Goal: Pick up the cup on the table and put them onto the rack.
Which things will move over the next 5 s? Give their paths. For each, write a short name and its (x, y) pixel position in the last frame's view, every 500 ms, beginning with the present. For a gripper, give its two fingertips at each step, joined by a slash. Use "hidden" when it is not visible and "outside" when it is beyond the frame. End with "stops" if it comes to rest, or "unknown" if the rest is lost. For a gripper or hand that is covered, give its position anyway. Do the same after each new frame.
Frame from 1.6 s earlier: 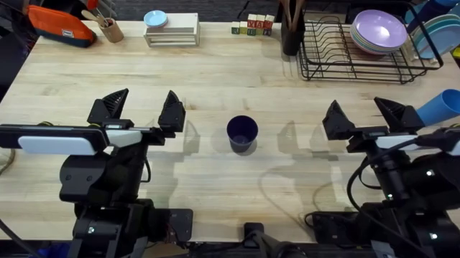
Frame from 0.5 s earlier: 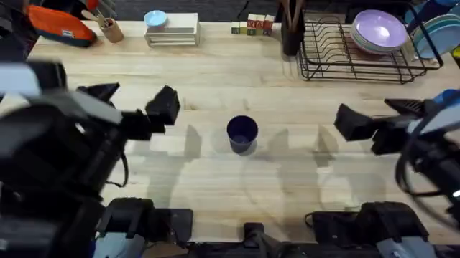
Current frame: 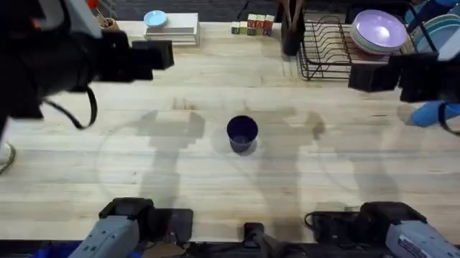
light blue plastic cup: (438, 108) (438, 108) (438, 108) (438, 108) (438, 108) (438, 108) (438, 108) (438, 109) (438, 109) (437, 110) (450, 101)
left gripper: (121, 61)/(167, 60) (125, 56)/(170, 55) (129, 51)/(172, 50) stops
right gripper: (351, 80)/(395, 80) (351, 75)/(394, 75) (350, 70)/(393, 71) outside outside (420, 66)/(458, 78) (417, 77)/(452, 89) (415, 84)/(446, 96) (413, 90)/(441, 103) (420, 95)/(435, 103) (439, 86)/(446, 90)

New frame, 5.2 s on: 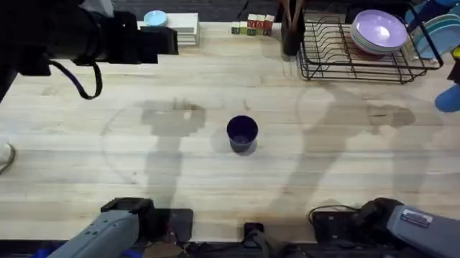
light blue plastic cup: (459, 95) (436, 24) (378, 18) (337, 26) (325, 47) (321, 52) (321, 52) (321, 52) (321, 52) hidden (321, 52)
right gripper: (448, 79)/(455, 83) (423, 13)/(428, 16) (366, 11)/(371, 14) (324, 21)/(329, 24) (311, 42)/(317, 45) (302, 48)/(318, 54) (305, 39)/(329, 46) (303, 44)/(332, 51) (283, 82)/(312, 79) (255, 123)/(282, 105) (239, 137)/(267, 118)

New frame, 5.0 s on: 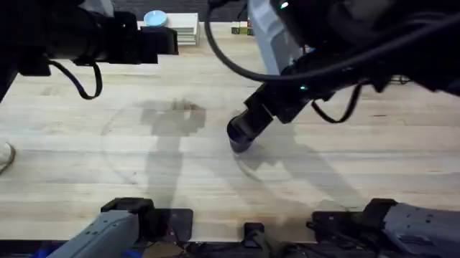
dark purple plastic cup: (242, 133) (242, 133) (242, 133) (242, 133) (242, 133) (242, 134) (245, 124) (293, 34) (340, 6) (344, 16) (338, 25)
right gripper: (239, 137)/(267, 118) (236, 139)/(259, 121) (235, 140)/(256, 124) (238, 136)/(250, 127) (241, 133)/(246, 129) (242, 133)/(247, 128) (248, 119)/(252, 115) (302, 24)/(307, 21) outside (356, 16)/(360, 14) (351, 19)/(356, 17)

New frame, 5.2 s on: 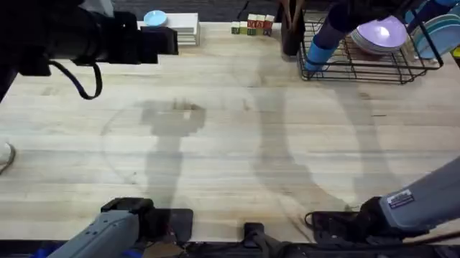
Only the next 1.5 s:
dark purple plastic cup: (335, 27) (331, 33) (323, 47) (323, 47)
right gripper: (349, 21)/(353, 19) (344, 24)/(354, 19) (339, 29)/(360, 19) (335, 31)/(362, 14)

